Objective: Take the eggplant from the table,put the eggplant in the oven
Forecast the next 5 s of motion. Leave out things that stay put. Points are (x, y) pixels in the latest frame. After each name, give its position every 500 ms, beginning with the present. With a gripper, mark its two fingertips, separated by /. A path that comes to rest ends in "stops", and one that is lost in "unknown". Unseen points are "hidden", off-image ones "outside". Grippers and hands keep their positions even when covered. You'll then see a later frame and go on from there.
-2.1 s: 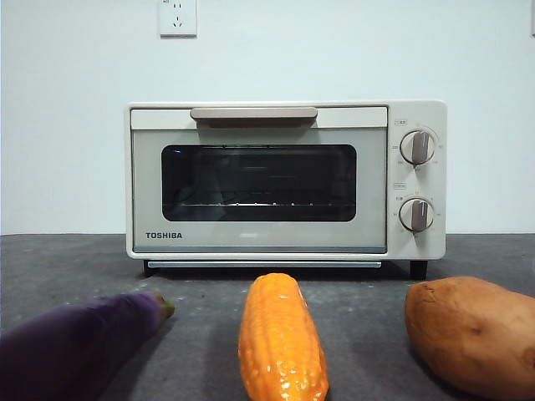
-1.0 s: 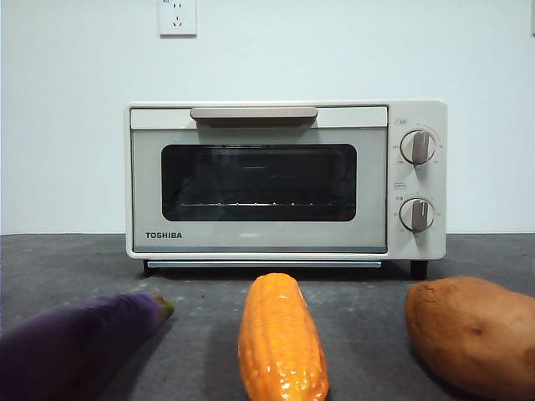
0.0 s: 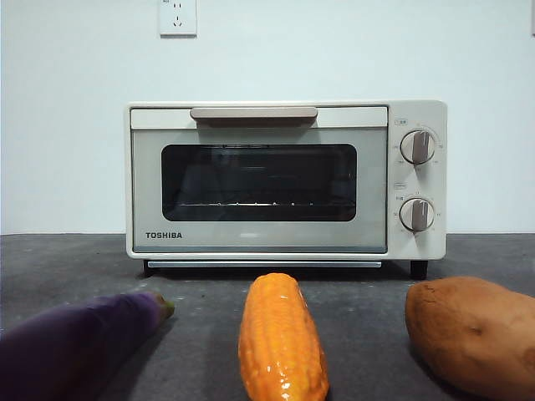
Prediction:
purple eggplant: (71, 349) (71, 349) (71, 349) (71, 349) (102, 321) (237, 175) (374, 10) hidden hidden hidden hidden
oven door with glass window: (259, 180) (259, 180) (259, 180) (259, 180) (259, 180) (259, 180) (259, 180) (259, 180) (258, 179) (251, 255) (251, 267)
orange-yellow corn cob: (282, 341) (282, 341) (282, 341) (282, 341) (282, 341) (282, 341) (282, 341) (282, 341) (282, 341) (315, 325) (258, 384)
left gripper: outside outside outside outside outside outside (162, 41)/(166, 38) (243, 101)/(248, 99) (243, 114)/(248, 110) (215, 115)/(224, 113) (157, 55)/(165, 51)
right gripper: outside (521, 61)/(531, 0) (343, 98)/(282, 33) (200, 233)/(92, 184) (149, 319)/(43, 308) (221, 167)/(157, 170) (334, 29)/(305, 17) outside outside outside outside

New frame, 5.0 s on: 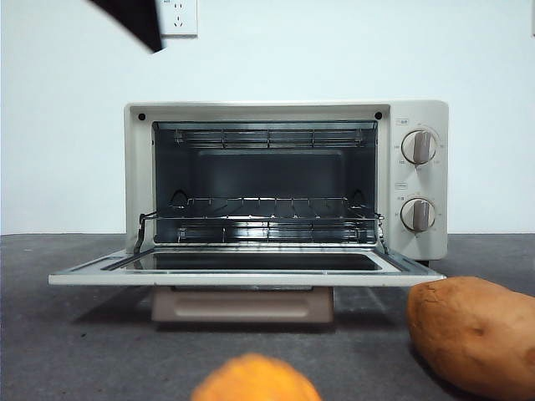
purple eggplant: hidden hidden (343, 54) (292, 140) (272, 180) (269, 190) (264, 190) (262, 190) (260, 190) (260, 190) (261, 184)
oven door with glass window: (251, 267) (251, 267) (251, 267) (251, 267) (251, 267) (251, 267) (251, 267) (251, 267) (251, 267) (251, 267) (252, 247)
orange-yellow corn cob: (256, 387) (222, 389) (190, 390) (233, 388) (214, 389) (204, 389) (212, 388) (208, 388) stops
left gripper: (155, 52)/(162, 48) (64, 81)/(71, 77) (6, 143)/(13, 138) (0, 152)/(2, 147) (0, 150)/(3, 145) (1, 150)/(6, 145) (4, 162)/(9, 157) (19, 226)/(27, 221) (47, 289)/(55, 283) (75, 310)/(82, 302) (89, 283)/(96, 274)
right gripper: outside outside (297, 60)/(305, 55) (259, 148)/(266, 141) (246, 189)/(254, 180) (245, 200)/(253, 189) (234, 204)/(242, 193) (226, 205)/(234, 194) (220, 133)/(231, 123) outside outside

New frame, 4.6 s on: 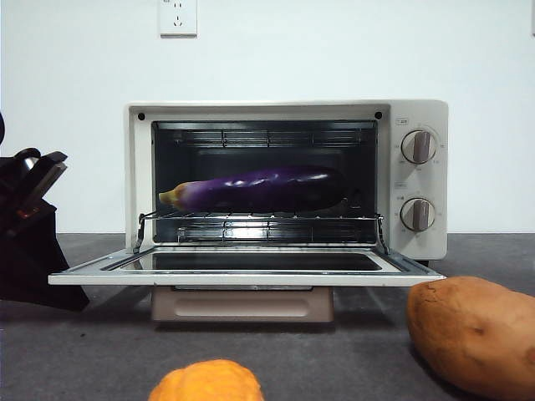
oven door with glass window: (251, 267) (253, 241) (259, 190) (261, 179) stops
left gripper: (80, 311)/(88, 302) (91, 275)/(98, 266) (127, 141)/(132, 136) (99, 81)/(104, 76) (71, 61)/(78, 56) outside outside outside outside outside outside
right gripper: outside outside outside outside (482, 113)/(477, 106) (517, 110)/(512, 102) (517, 104)/(512, 97) (517, 104)/(512, 97) (515, 99)/(511, 91) (515, 96)/(511, 88) (516, 93)/(512, 86)

